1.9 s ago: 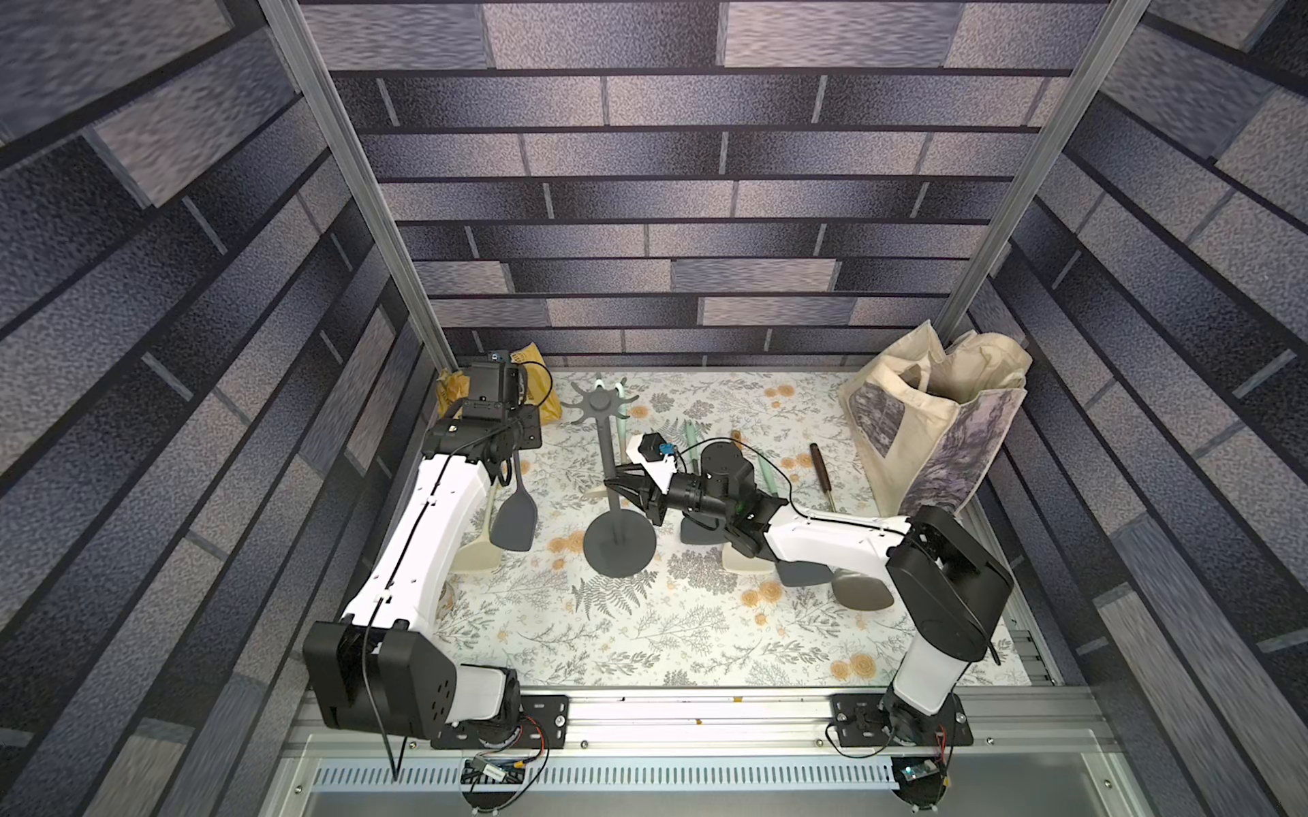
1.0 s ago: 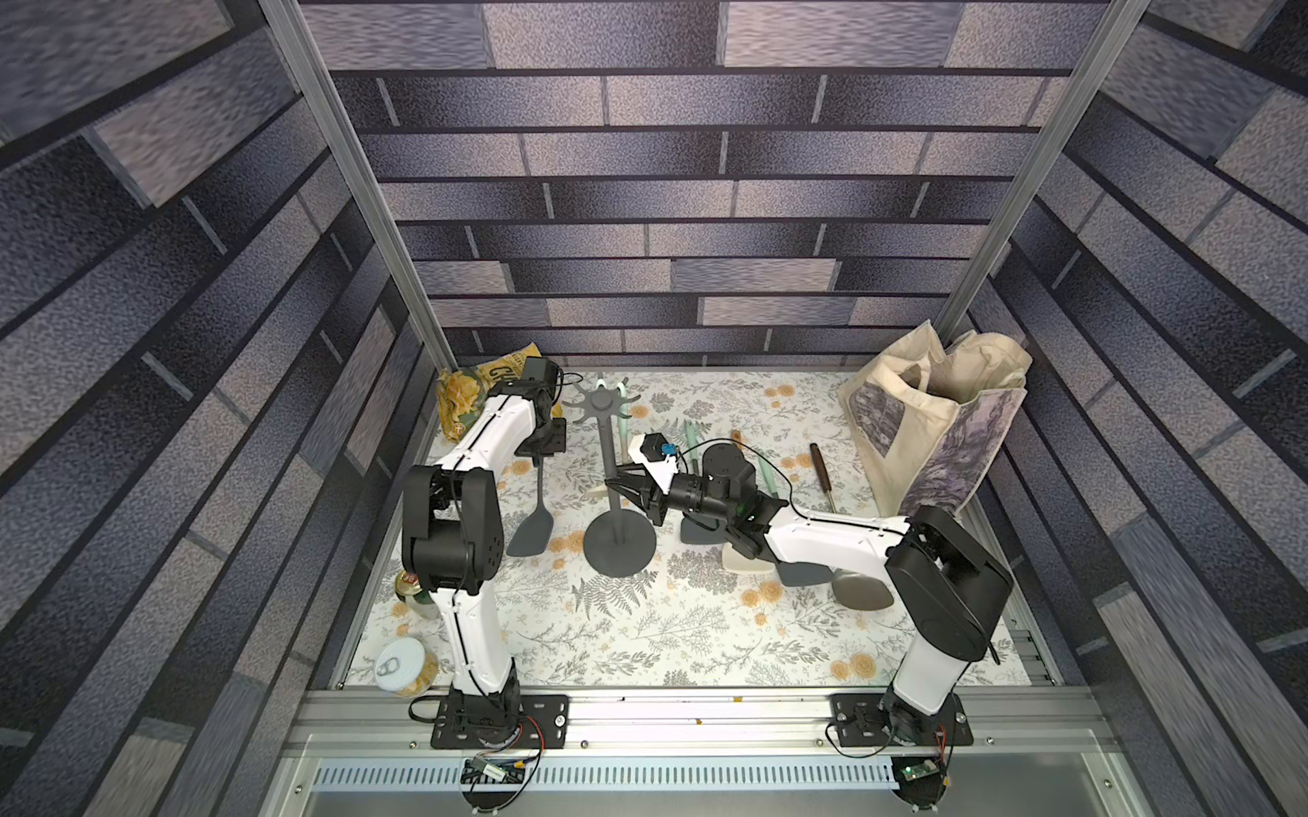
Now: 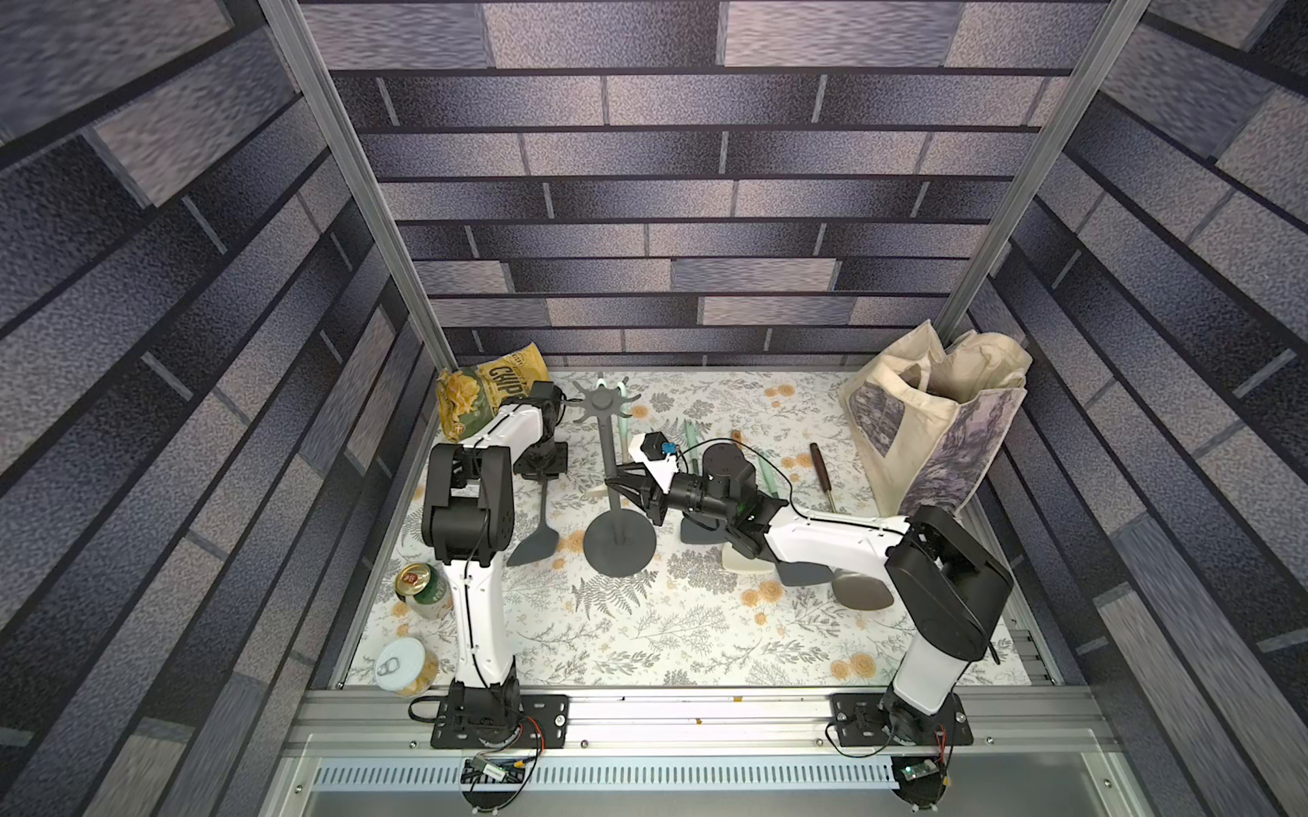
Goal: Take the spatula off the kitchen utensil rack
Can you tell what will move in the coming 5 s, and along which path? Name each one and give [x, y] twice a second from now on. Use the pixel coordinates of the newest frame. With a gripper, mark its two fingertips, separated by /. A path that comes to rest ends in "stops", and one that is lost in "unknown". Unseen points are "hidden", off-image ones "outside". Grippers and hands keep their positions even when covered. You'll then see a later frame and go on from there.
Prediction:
robot's left gripper: [538, 478]/[549, 478] [535, 467]/[560, 462] [534, 455]/[562, 457] [547, 456]/[576, 465] [572, 444]/[597, 453] [589, 426]/[611, 436] [593, 427]/[613, 436] [605, 431]/[615, 436] [605, 433]/[615, 438] [607, 435]/[617, 440] [611, 444]/[621, 450]
robot's right gripper: [607, 479]/[611, 471] [606, 480]/[610, 472] [607, 477]/[611, 469] [602, 473]/[608, 466] [605, 468]/[612, 461] [602, 471]/[608, 464] [599, 474]/[605, 467] [597, 476]/[603, 469] [611, 494]/[622, 477] [634, 484]/[646, 466] [634, 471]/[647, 454]

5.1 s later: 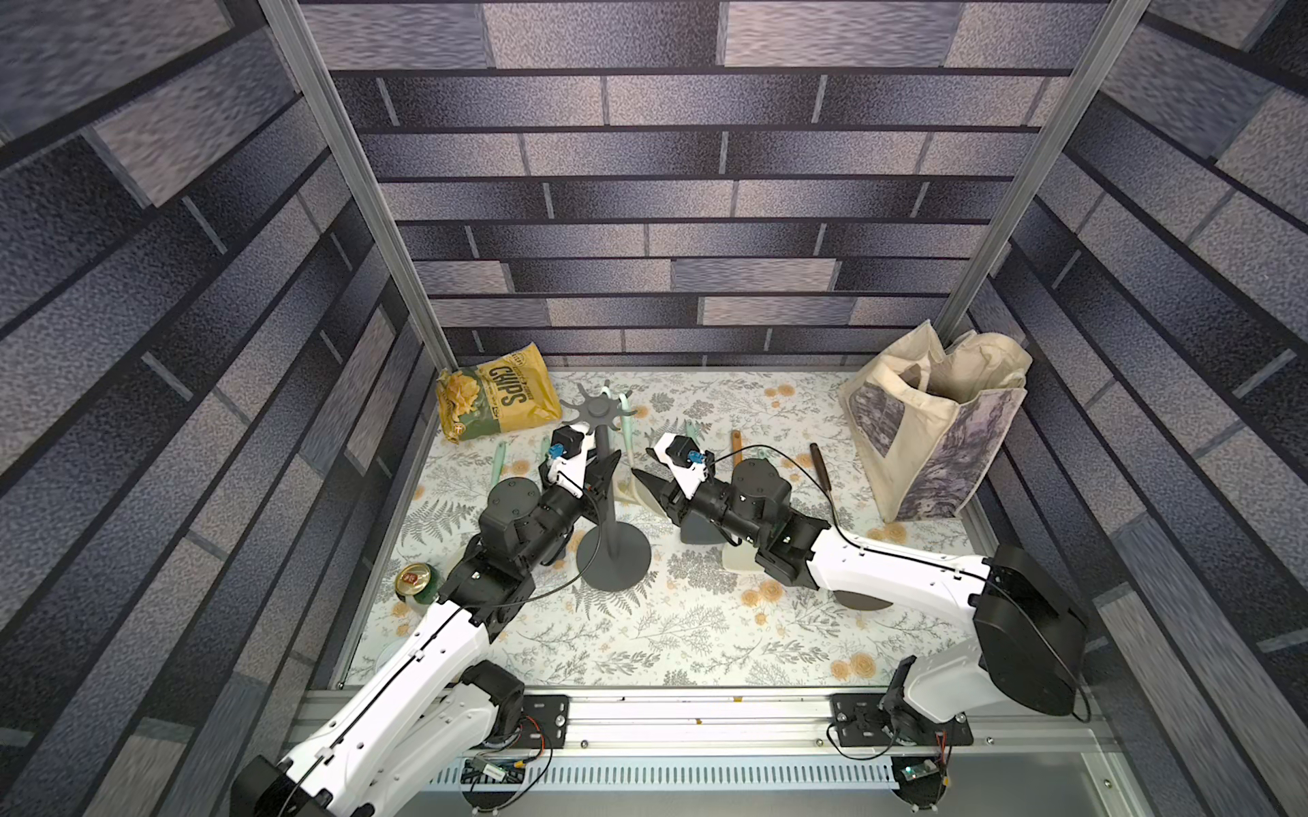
cream spatula with mint handle: [630, 453] [623, 460] [626, 460] [634, 458] [645, 448] [656, 436] [670, 411] [666, 378] [655, 406] [658, 430] [662, 449]
robot's right gripper: [634, 468]/[647, 451] [620, 467]/[631, 450] [620, 463]/[624, 457] [622, 460]/[625, 456] [630, 447]/[633, 444] [647, 433]/[651, 430] [658, 400]/[662, 398] [657, 364]/[661, 363] [644, 403]/[647, 403] [649, 410]/[652, 410] [651, 432]/[654, 433]

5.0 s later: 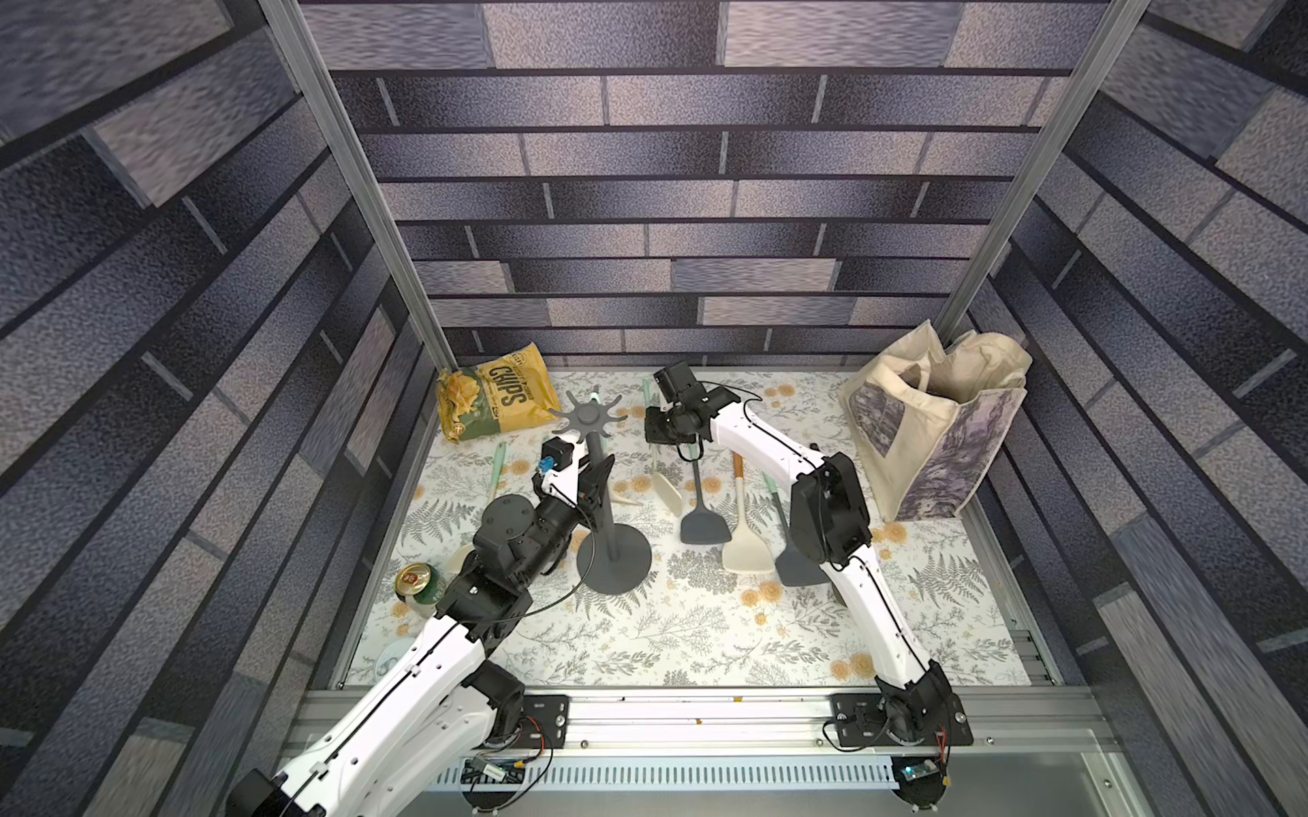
robot's right gripper: [651, 432]/[654, 433] [653, 431]/[656, 432] [653, 434]/[656, 434] [646, 440]/[655, 442] [643, 443]/[650, 443] [645, 444]/[648, 444] [659, 451]/[662, 452] [662, 437]/[677, 438] [648, 433]/[659, 427] [637, 445]/[647, 434] [624, 449]/[636, 432]

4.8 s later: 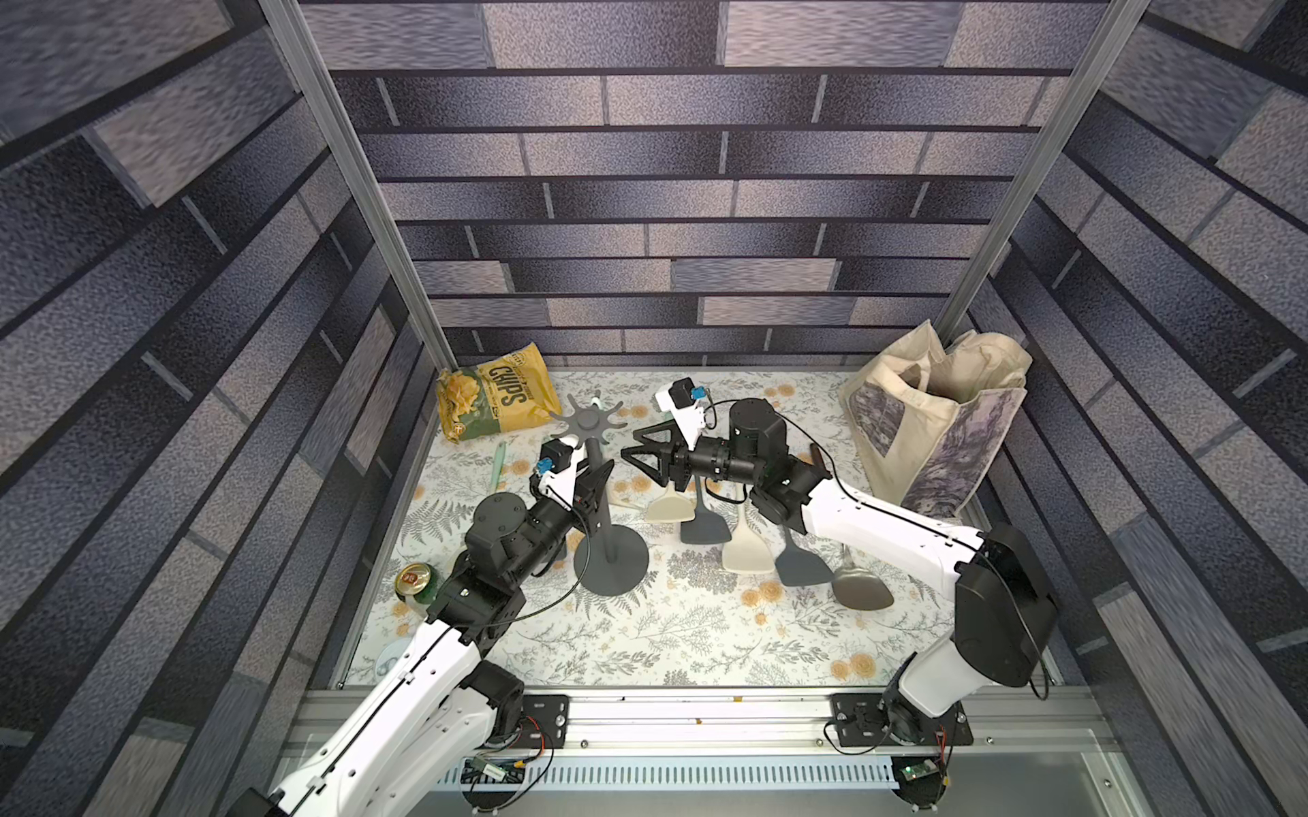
cream turner with mint handle: [607, 460] [607, 460] [607, 460] [607, 460] [607, 461] [609, 457] [611, 451] [618, 435] [628, 411] [631, 414] [625, 442]
robot's right gripper: [623, 451]/[634, 435] [618, 443]/[629, 425] [603, 444]/[613, 426] [592, 446]/[600, 430] [593, 440]/[596, 433] [593, 438]/[595, 433] [598, 423]/[600, 419] [609, 408]/[612, 404] [618, 369]/[622, 367] [624, 358]/[628, 358] [623, 382]/[627, 383]

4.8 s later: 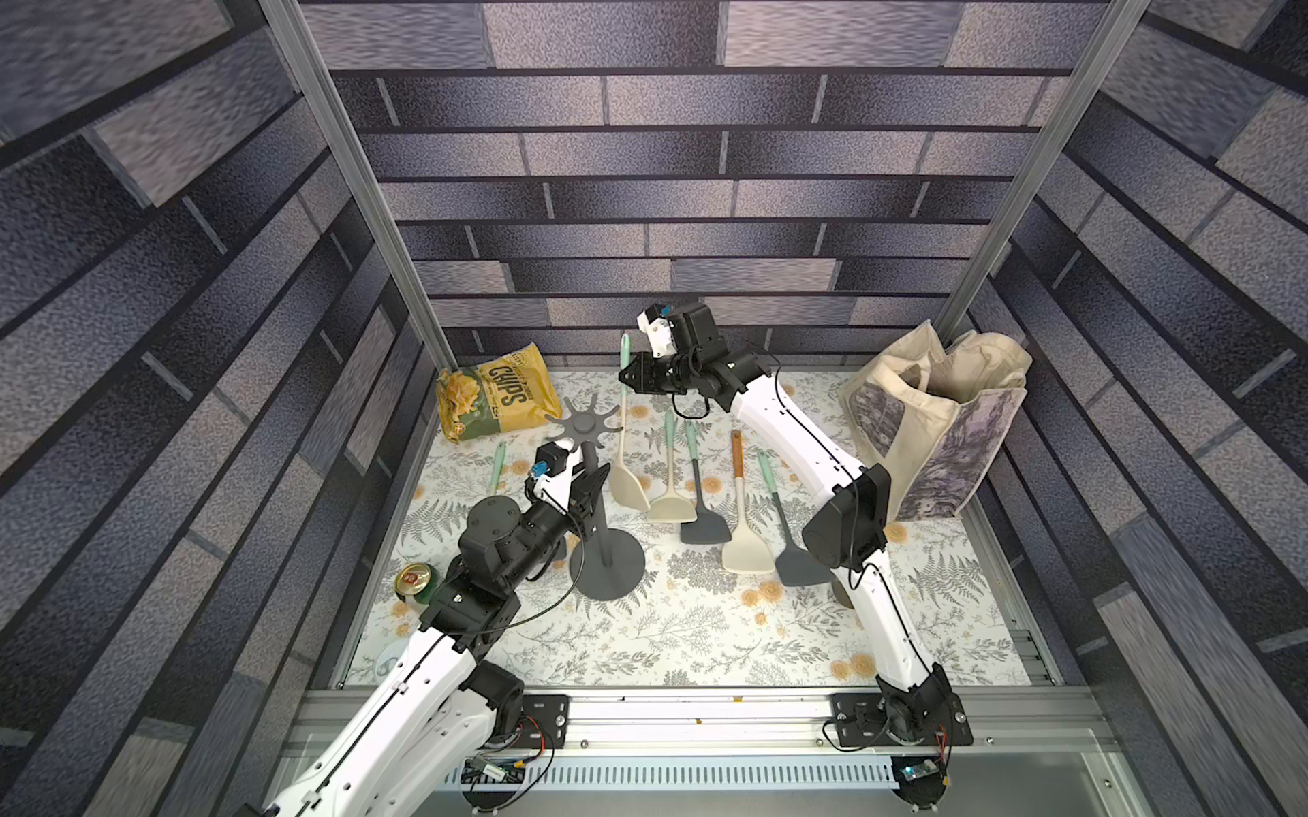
cream turner with mint handle: [627, 431] [621, 455] [625, 463] [629, 466] stops
robot's right gripper: [623, 375]/[627, 375] [623, 399]/[627, 400] [631, 409]/[634, 410] [633, 417]/[637, 418] [634, 425]/[638, 426] [639, 427]/[643, 428] [634, 441]/[634, 441] [639, 448]/[654, 450] [645, 488]/[661, 489] [641, 498]/[650, 498] [630, 492]/[632, 492]

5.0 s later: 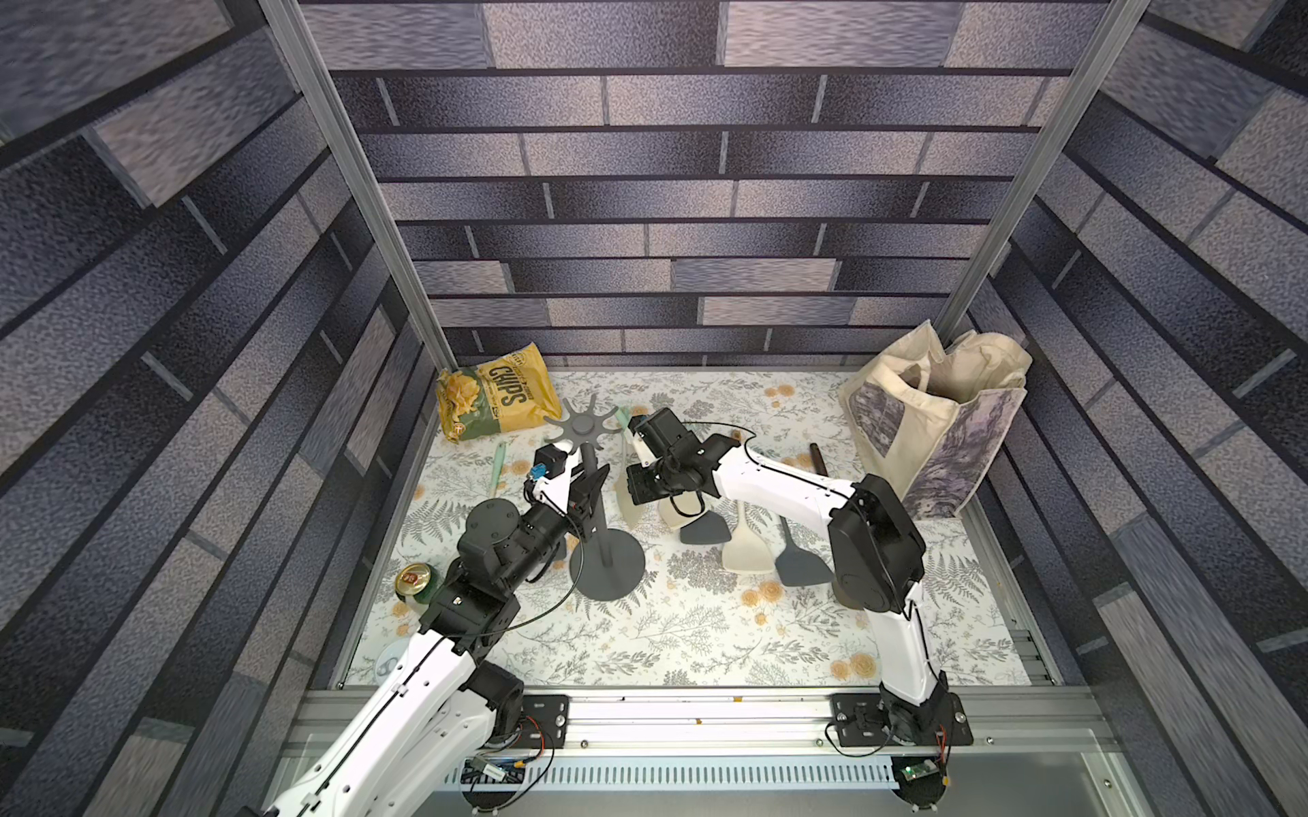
robot's left gripper: [599, 463]/[609, 469] [599, 463]/[609, 469] [582, 464]/[616, 483] [556, 475]/[599, 497] [539, 484]/[586, 503] [501, 494]/[559, 502] [482, 496]/[539, 489] [484, 488]/[538, 477] [489, 493]/[539, 483] [491, 486]/[540, 479] [490, 481]/[538, 473]
robot's right gripper: [629, 490]/[630, 490] [632, 493]/[634, 492] [632, 492]/[634, 490] [626, 509]/[639, 499] [600, 518]/[623, 502] [619, 501]/[651, 483] [683, 471]/[728, 458] [783, 464]/[835, 460] [841, 457]/[893, 467] [833, 485]/[883, 489] [830, 478]/[879, 481]

